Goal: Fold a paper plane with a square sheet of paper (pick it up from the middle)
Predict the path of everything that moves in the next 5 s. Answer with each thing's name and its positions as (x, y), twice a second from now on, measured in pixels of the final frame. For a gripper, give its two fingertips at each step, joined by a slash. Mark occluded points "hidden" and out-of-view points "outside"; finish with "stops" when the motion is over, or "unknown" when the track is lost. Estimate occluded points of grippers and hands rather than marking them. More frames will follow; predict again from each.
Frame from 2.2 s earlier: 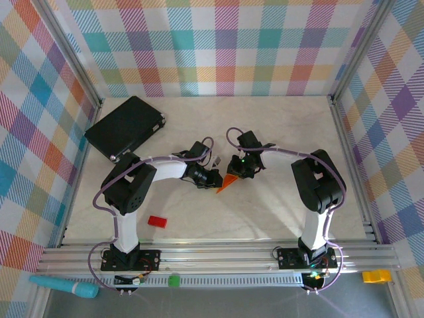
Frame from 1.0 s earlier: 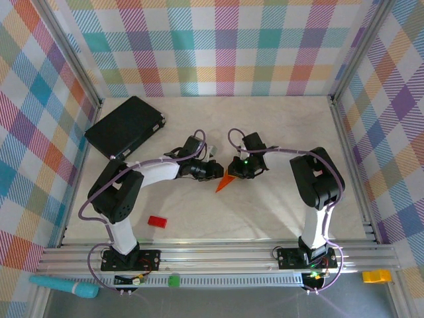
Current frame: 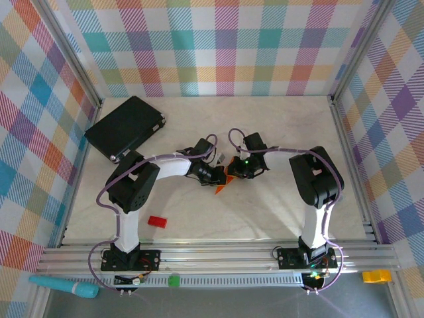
robot's left gripper: (226, 184)/(226, 184) (224, 185)/(224, 185) (222, 188)/(222, 188) (211, 198)/(211, 198) (214, 178)/(214, 178) (219, 188)/(219, 188) (218, 190)/(218, 190) (218, 190)/(218, 190) (218, 190)/(218, 190) (219, 187)/(219, 187) (224, 181)/(224, 181)
robot's right gripper: (227, 175)/(228, 175) (227, 175)/(228, 176) (227, 176)/(228, 176) (226, 176)/(227, 176) (222, 180)/(223, 181) (222, 180)/(223, 181) (226, 169)/(228, 170) (233, 166)/(240, 168) (231, 165)/(243, 168) (233, 171)/(243, 173) (234, 171)/(243, 173)

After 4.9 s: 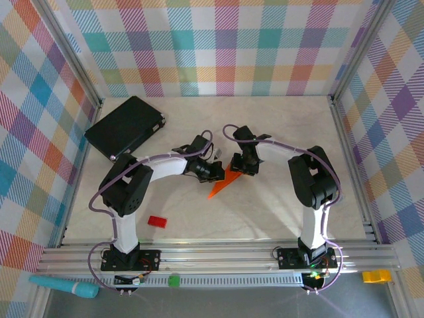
robot's right gripper: (233, 171)/(243, 173) (236, 172)/(243, 174) (238, 173)/(243, 174) (239, 173)/(243, 174) (239, 173)/(243, 174) (239, 170)/(247, 172) (233, 173)/(233, 174) (234, 175)/(234, 175) (247, 166)/(247, 166) (236, 168)/(236, 168) (235, 173)/(235, 173)

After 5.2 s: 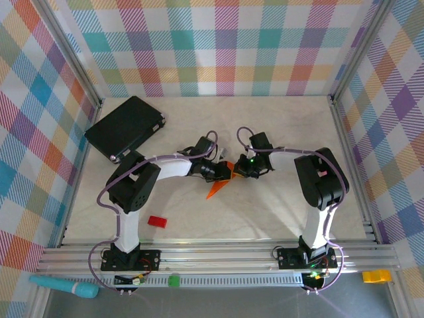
orange paper plane: (224, 178) (225, 178) (225, 178) (226, 176) (228, 176) (228, 176) (227, 176) (227, 177) (226, 176) (214, 168) (211, 174)
robot's left gripper: (231, 178)/(231, 178) (230, 181)/(230, 181) (215, 196)/(217, 196) (195, 184)/(204, 182) (174, 172)/(193, 170) (169, 173)/(189, 169) (169, 172)/(189, 169) (170, 172)/(190, 169) (170, 172)/(190, 169) (166, 172)/(186, 167) (169, 170)/(187, 162)
robot's right gripper: (235, 173)/(235, 173) (235, 172)/(235, 172) (235, 172)/(235, 172) (229, 162)/(238, 166) (218, 166)/(234, 171) (222, 173)/(237, 179) (225, 173)/(238, 178) (229, 176)/(239, 181) (236, 176)/(236, 176) (217, 160)/(217, 160) (206, 165)/(206, 165)

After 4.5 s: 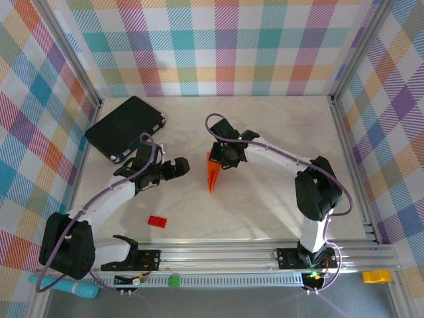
orange paper plane: (214, 168) (211, 174) stops
robot's left gripper: (166, 172)/(186, 166) (169, 170)/(187, 162) (185, 178)/(198, 171) (200, 179)/(208, 175) (202, 176)/(204, 175) (200, 169)/(200, 169) (199, 172)/(199, 172) stops
robot's right gripper: (217, 160)/(217, 160) (207, 165)/(207, 165) (221, 176)/(221, 176) (221, 175)/(221, 175) (222, 174)/(222, 174) (226, 172)/(226, 172) (228, 176)/(228, 176) (224, 171)/(229, 174) (213, 183)/(220, 185) (214, 178)/(223, 181) (211, 181)/(220, 184)

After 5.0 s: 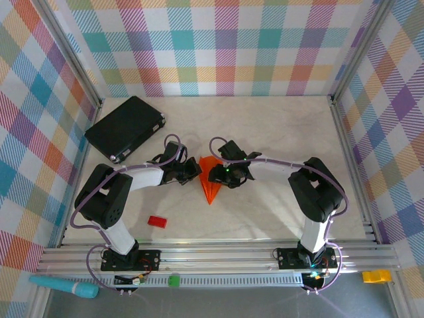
robot's left gripper: (201, 172)/(201, 172) (201, 172)/(201, 172) (202, 173)/(202, 173) (203, 172)/(203, 172) (202, 171)/(202, 171) (203, 172)/(203, 172) (203, 172)/(203, 172) (202, 172)/(203, 171) (184, 164)/(191, 158) (166, 167)/(176, 160) (161, 172)/(173, 165)
robot's right gripper: (211, 181)/(220, 183) (205, 183)/(215, 186) (202, 184)/(212, 186) (203, 186)/(213, 188) (203, 186)/(214, 187) (204, 186)/(214, 187) (209, 185)/(216, 186) (210, 184)/(214, 185) (216, 183)/(217, 183) (219, 184)/(222, 184) (218, 188)/(223, 188)

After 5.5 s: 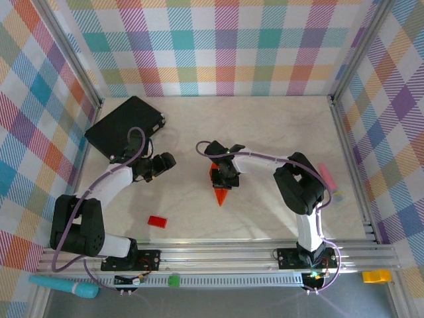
orange paper plane: (221, 179) (222, 169) (234, 142) (235, 143) (235, 144) (236, 143) (237, 140) stops
robot's left gripper: (157, 172)/(172, 164) (149, 168)/(168, 157) (149, 171)/(169, 161) (152, 172)/(171, 162) (153, 173)/(172, 163) (153, 174)/(172, 163) (153, 171)/(171, 161) (142, 151)/(162, 141) (122, 165)/(144, 156) (126, 161)/(149, 157) (133, 160)/(154, 158)
robot's right gripper: (219, 188)/(222, 188) (222, 177)/(222, 177) (233, 152)/(234, 152) (234, 152)/(239, 152) (233, 156)/(241, 155) (233, 154)/(244, 154) (234, 151)/(246, 150) (242, 124)/(262, 125) (289, 148)/(313, 155) (288, 158)/(312, 162) (286, 151)/(309, 154)

